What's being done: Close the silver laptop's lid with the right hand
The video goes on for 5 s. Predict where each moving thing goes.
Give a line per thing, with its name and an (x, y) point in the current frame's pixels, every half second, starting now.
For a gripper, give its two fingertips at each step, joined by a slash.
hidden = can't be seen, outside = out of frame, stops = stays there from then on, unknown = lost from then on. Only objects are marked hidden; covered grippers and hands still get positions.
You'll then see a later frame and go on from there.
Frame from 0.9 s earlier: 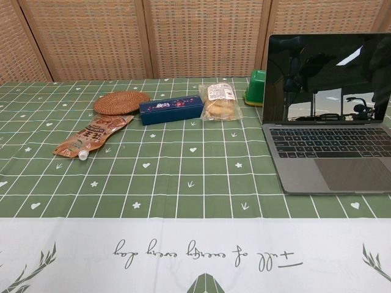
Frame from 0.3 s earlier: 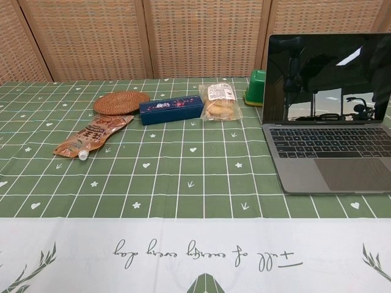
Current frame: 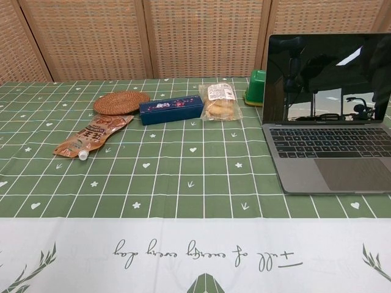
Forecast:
silver laptop: (337, 116) (337, 116) (337, 116) (337, 116) (337, 116) (337, 116) (338, 116) (337, 117) (338, 119) (340, 122) (342, 129)
right gripper: outside outside outside outside (373, 7)/(390, 12) (368, 27)/(390, 32) (368, 40)/(376, 42) (362, 41)/(369, 43) (363, 44)/(369, 45) (367, 51)/(373, 53) (377, 63)/(382, 64)

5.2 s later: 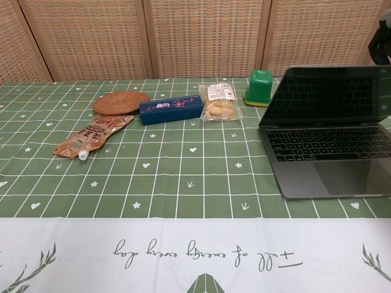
silver laptop: (342, 131) (343, 139) (344, 143) (344, 152) (343, 157) (343, 160) stops
right gripper: (381, 68)/(386, 69) (390, 81)/(390, 82) outside outside outside (390, 128)/(390, 129) (390, 143)/(390, 144) (390, 154)/(390, 155) (390, 162)/(390, 163) (390, 171)/(390, 173) (380, 155)/(390, 162)

